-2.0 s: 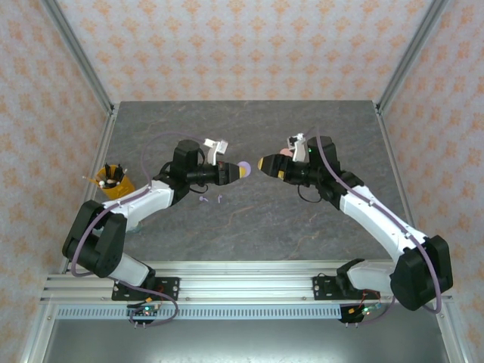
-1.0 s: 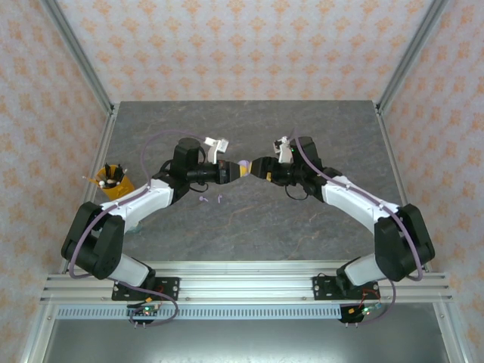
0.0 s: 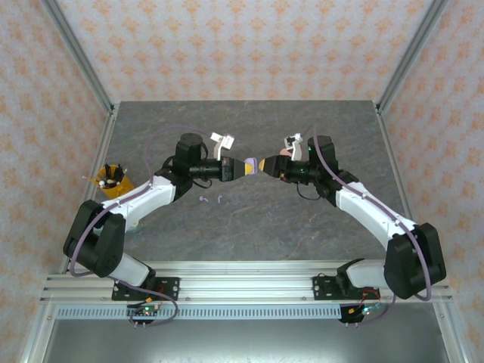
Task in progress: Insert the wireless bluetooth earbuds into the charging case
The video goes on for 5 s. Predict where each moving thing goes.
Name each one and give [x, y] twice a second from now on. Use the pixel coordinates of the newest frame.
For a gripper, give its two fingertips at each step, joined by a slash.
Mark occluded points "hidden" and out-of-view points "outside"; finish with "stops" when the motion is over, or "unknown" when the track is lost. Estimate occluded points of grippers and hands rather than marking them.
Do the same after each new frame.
purple charging case: [250, 166] [252, 161] [253, 161] [254, 160] [257, 159] [258, 165] [257, 175] [255, 176] [255, 176] [254, 168] [253, 163]
robot's left gripper: [249, 168]/[251, 168] [251, 163]/[253, 164] [253, 164]/[255, 165] [253, 162]/[255, 163] [251, 161]/[259, 163] [240, 151]/[251, 156] [247, 182]/[252, 182] [247, 186]/[251, 185] [222, 148]/[240, 157] [186, 119]/[215, 127] [200, 126]/[225, 132]
robot's right gripper: [260, 166]/[266, 168] [259, 167]/[264, 169] [258, 165]/[262, 167] [258, 163]/[259, 164] [261, 160]/[261, 160] [269, 163]/[269, 163] [264, 174]/[264, 174] [262, 175]/[262, 175] [264, 174]/[264, 174] [263, 166]/[263, 166] [262, 161]/[262, 161]

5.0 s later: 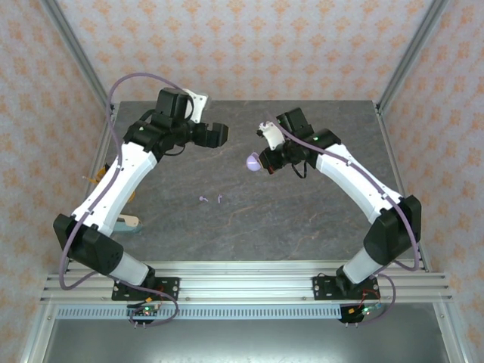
purple charging case: [253, 163] [253, 163] [247, 163] [245, 164] [243, 164] [243, 164] [243, 164] [233, 162] [217, 160] [201, 157] [204, 154]
robot's left gripper: [199, 125]/[225, 132] [230, 156]/[243, 162] [237, 165]/[246, 169] [240, 171]/[244, 173] [242, 171]/[245, 173] [242, 172]/[245, 173] [242, 172]/[245, 172] [243, 169]/[245, 170] [235, 170]/[237, 172] [203, 159]/[208, 161] [205, 155]/[210, 158]
robot's right gripper: [262, 161]/[262, 161] [260, 162]/[260, 162] [253, 161]/[253, 161] [249, 163]/[249, 163] [249, 163]/[249, 163] [249, 163]/[249, 163] [249, 163]/[249, 163] [250, 160]/[253, 158] [262, 138]/[276, 133] [259, 155]/[273, 157] [239, 177]/[253, 181]

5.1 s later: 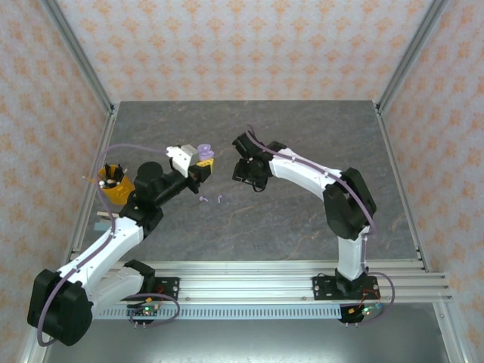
purple charging case: [205, 154] [203, 159] [203, 155] [193, 151] [193, 151] [193, 151] [193, 152] [194, 152] [194, 153] [212, 154] [227, 154]
robot's left gripper: [208, 156]/[212, 160] [207, 161]/[211, 165] [208, 157]/[212, 161] [197, 153]/[202, 155] [196, 153]/[201, 155] [196, 152]/[201, 155] [196, 153]/[201, 156] [195, 153]/[200, 155] [199, 155]/[203, 157] [215, 159]/[219, 163] [232, 156]/[235, 161]
robot's right gripper: [239, 178]/[252, 182] [233, 178]/[246, 182] [240, 171]/[251, 175] [220, 187]/[229, 189] [218, 193]/[227, 195] [216, 195]/[225, 197] [218, 196]/[224, 198] [223, 197]/[226, 198] [246, 193]/[249, 193] [256, 173]/[259, 174] [264, 135]/[266, 136]

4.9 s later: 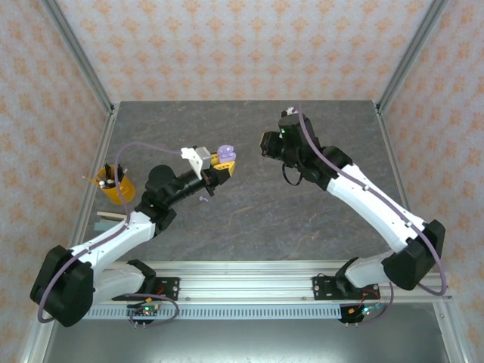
purple charging case: [226, 155] [232, 149] [236, 144] [238, 142] [240, 140] [241, 138] [241, 136] [233, 134] [215, 125] [193, 110] [179, 98]
purple earbud 1: hidden hidden [243, 137] [243, 137] [244, 136] [245, 135] [245, 134] [237, 131] [220, 123] [197, 107] [183, 95]
robot's left gripper: [230, 157]/[233, 162] [238, 153]/[241, 157] [242, 146]/[245, 151] [245, 140]/[248, 145] [247, 141]/[250, 146] [246, 140]/[249, 145] [246, 139]/[249, 144] [242, 139]/[246, 144] [218, 128]/[223, 132] [198, 112]/[203, 114] [183, 100]/[188, 102]
robot's right gripper: [265, 139]/[268, 140] [256, 124]/[258, 124] [246, 133]/[248, 132] [246, 134]/[248, 133] [248, 131]/[250, 131] [250, 134]/[251, 134] [249, 137]/[254, 136] [252, 134]/[265, 132] [243, 159]/[258, 161] [209, 196]/[223, 194] [199, 202]/[211, 196]

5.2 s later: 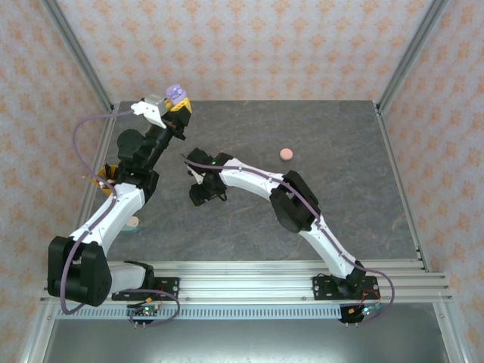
purple charging case: [176, 95] [178, 94] [178, 95] [182, 97] [191, 102] [202, 110] [217, 133] [223, 148] stops
purple earbud 1: [180, 92] [182, 91] [182, 92] [186, 94] [194, 99] [206, 108] [222, 131] [226, 146] stops
robot's left gripper: [181, 97]/[186, 99] [183, 97]/[188, 99] [183, 97]/[188, 99] [183, 97]/[188, 99] [185, 98]/[190, 100] [207, 112]/[212, 114] [220, 138]/[224, 140] [228, 154]/[232, 156] [226, 153]/[230, 155] stops
robot's right gripper: [198, 202]/[210, 195] [200, 202]/[210, 196] [201, 201]/[207, 197] [203, 200]/[206, 198] [228, 199]/[230, 198] [249, 195]/[250, 195] [264, 189]/[264, 189] [273, 158]/[275, 158] [280, 170]/[292, 172] [273, 167]/[281, 169] [272, 179]/[279, 181]

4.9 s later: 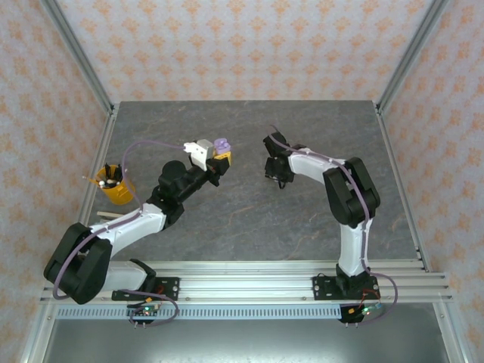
purple charging case: [222, 147] [221, 146] [221, 146] [221, 146] [221, 146] [221, 146] [237, 151] [257, 149] [270, 140] stops
purple earbud 1: [225, 145] [225, 145] [225, 145] [225, 144] [225, 144] [225, 145] [240, 150] [261, 149] [275, 141] hidden hidden
purple earbud 2: [277, 180] [276, 182] [275, 184] hidden hidden hidden hidden hidden hidden hidden [273, 135]
robot's left gripper: [225, 150]/[229, 153] [224, 149]/[228, 152] [224, 149]/[228, 152] [224, 149]/[228, 152] [224, 149]/[228, 152] [224, 149]/[228, 152] [232, 156]/[236, 159] [261, 153]/[264, 157] [273, 142]/[276, 147] stops
robot's right gripper: [272, 174]/[279, 176] [274, 178]/[284, 182] [275, 177]/[285, 181] [271, 181]/[281, 184] [274, 182]/[278, 183] [280, 183]/[282, 183] [287, 148]/[289, 149] [284, 125]/[286, 126] [278, 132]/[280, 131] stops

